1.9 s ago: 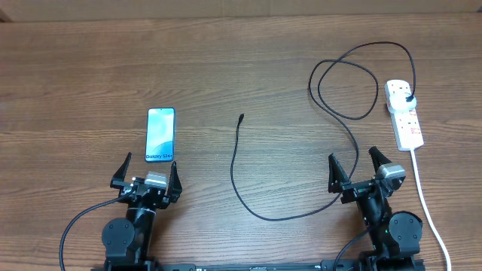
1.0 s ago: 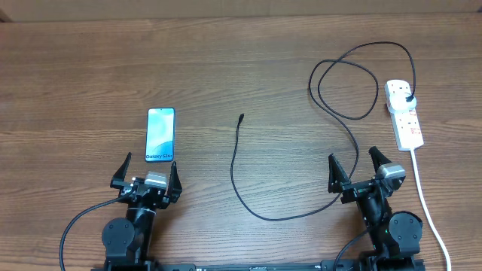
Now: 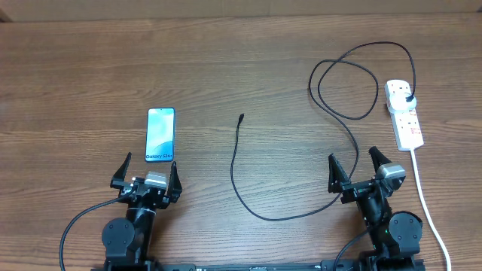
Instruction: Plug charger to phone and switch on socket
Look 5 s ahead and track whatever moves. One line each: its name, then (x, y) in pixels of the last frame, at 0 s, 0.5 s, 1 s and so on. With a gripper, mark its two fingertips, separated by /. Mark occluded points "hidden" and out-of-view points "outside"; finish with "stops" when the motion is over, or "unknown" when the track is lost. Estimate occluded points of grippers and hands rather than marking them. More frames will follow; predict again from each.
robot's left gripper: (132, 154)/(173, 163) (132, 154)/(173, 163) (132, 155)/(173, 163) (132, 156)/(173, 162) (132, 156)/(173, 162) (128, 154)/(171, 160) (125, 140)/(169, 147) (131, 112)/(174, 123) (141, 100)/(180, 109) (146, 106)/(184, 115) (141, 105)/(179, 110)

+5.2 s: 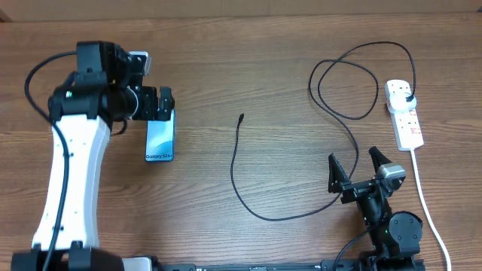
blue-screen smartphone: (160, 135) (160, 135) (160, 135) (160, 135) (160, 135) (162, 135) (169, 136) (177, 138) stops
robot's left gripper: (135, 103)/(173, 104) (138, 116)/(174, 114) (140, 129)/(174, 127) (143, 132)/(176, 132) (145, 131)/(177, 131) (148, 138)/(178, 138) (155, 139)/(183, 138) (166, 145)/(196, 142) (167, 149)/(194, 137) (162, 147)/(192, 133) (163, 145)/(191, 132)

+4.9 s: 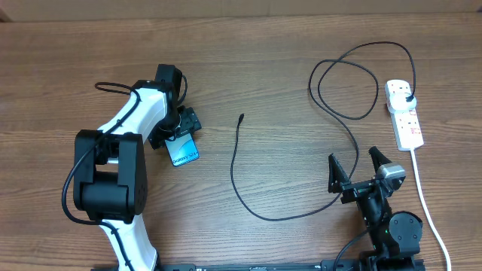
blue-screen smartphone: (178, 139) (178, 139) (178, 139) (179, 137) (191, 132) (205, 127) (219, 121) (223, 119) (230, 114) stops
robot's left gripper: (163, 145)/(191, 132) (164, 145)/(192, 132) (166, 144)/(190, 133) (168, 142)/(191, 132) (174, 124)/(197, 113) (203, 125)/(222, 109) (215, 131)/(231, 108) (220, 131)/(234, 105) (228, 126)/(239, 98) stops

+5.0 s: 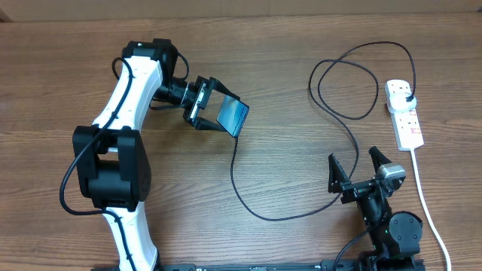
blue-screen smartphone: (229, 115) (227, 116) (224, 116) (224, 116) (228, 118) (232, 122) (237, 126) (242, 131) (250, 134) stops
robot's left gripper: (227, 126)/(238, 99) (226, 127)/(238, 100) (223, 127)/(235, 102) (221, 127)/(235, 104) (225, 131)/(240, 108) (226, 131)/(240, 108) (225, 132)/(240, 110) (238, 141)/(255, 120) (245, 144)/(262, 123) stops
robot's right gripper: (333, 156)/(371, 149) (333, 156)/(371, 149) (330, 157)/(365, 149) (318, 165)/(347, 151) (304, 146)/(327, 134) (282, 127)/(290, 130) (249, 135)/(263, 140) (258, 131)/(269, 136) (260, 133)/(269, 138) stops

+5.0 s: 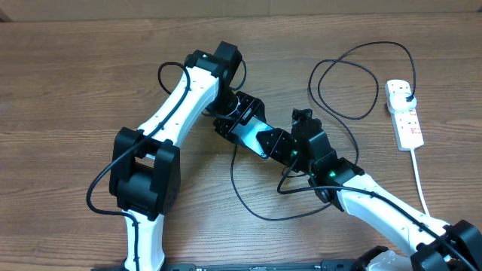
blue-screen smartphone: (252, 135) (252, 135) (256, 137) (268, 135) (297, 123) (311, 99) (322, 65) (303, 54) (299, 50) (299, 54) (299, 57)
robot's left gripper: (247, 144)/(263, 122) (246, 144)/(263, 122) (244, 147)/(266, 118) (243, 145)/(268, 119) (249, 125)/(278, 107) (258, 72)/(288, 62) (262, 61)/(292, 53) (274, 45)/(299, 31) (280, 52)/(298, 33) (293, 58)/(307, 40) (296, 53)/(302, 44)
robot's right gripper: (261, 137)/(267, 140) (262, 138)/(265, 139) (263, 138)/(264, 139) (275, 137)/(275, 137) (307, 127)/(307, 127) (319, 109)/(319, 109) (327, 74)/(327, 74) (304, 62)/(304, 62) (301, 70)/(301, 70) stops

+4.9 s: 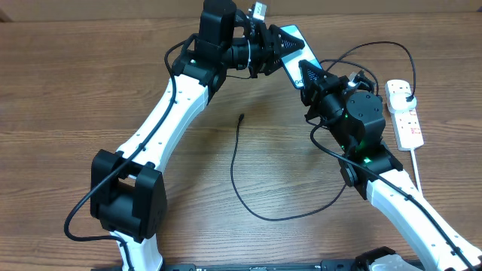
blue-screen smartphone: (300, 57) (298, 57) (297, 56) (290, 63) (240, 72) (201, 68) (188, 66) (183, 67) (183, 69) stops
robot's left gripper: (296, 54)/(303, 44) (297, 52)/(300, 46) (297, 50)/(298, 49) (290, 56)/(290, 56) (240, 67)/(240, 67) (202, 61)/(202, 61) (185, 57)/(185, 57) (185, 61)/(185, 61) stops
robot's right gripper: (302, 68)/(302, 68) (302, 67)/(302, 67) (302, 66)/(302, 66) (298, 70)/(295, 82) (303, 93)/(307, 109) (288, 116)/(299, 126) (268, 102)/(279, 112) (251, 113)/(261, 122) (241, 115)/(248, 122) (238, 120)/(243, 125) (240, 121)/(240, 121)

